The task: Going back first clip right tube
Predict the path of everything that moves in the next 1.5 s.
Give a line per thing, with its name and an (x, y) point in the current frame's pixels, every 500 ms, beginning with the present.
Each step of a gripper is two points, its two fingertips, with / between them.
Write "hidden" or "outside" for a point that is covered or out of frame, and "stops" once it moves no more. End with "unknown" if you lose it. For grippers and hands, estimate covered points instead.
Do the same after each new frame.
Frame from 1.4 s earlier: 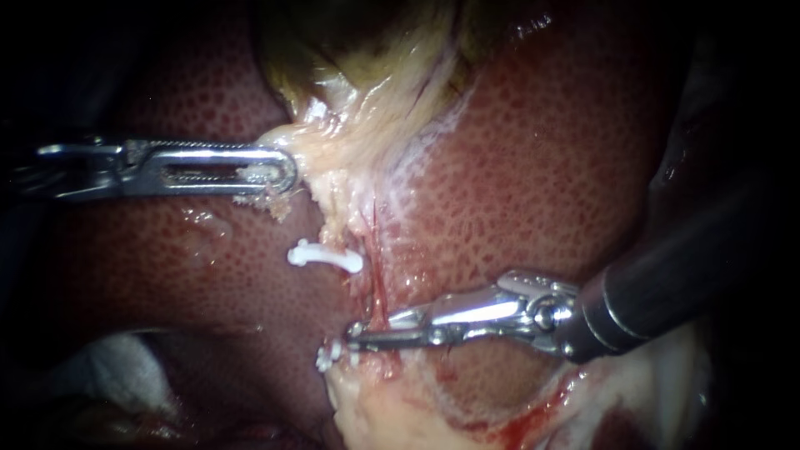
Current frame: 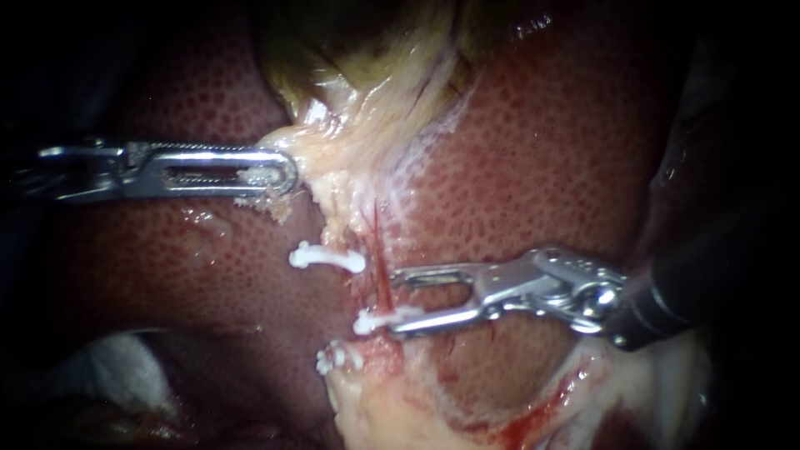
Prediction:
white surgical clip: (386, 320) (392, 317) (399, 314) (406, 315)
left gripper: (300, 174)/(291, 165) (320, 183)/(311, 175) (340, 193)/(331, 184) (368, 199)/(359, 190)
right gripper: (389, 330)/(391, 276) (430, 314)/(428, 255) (471, 298)/(465, 234) (486, 291)/(479, 224)

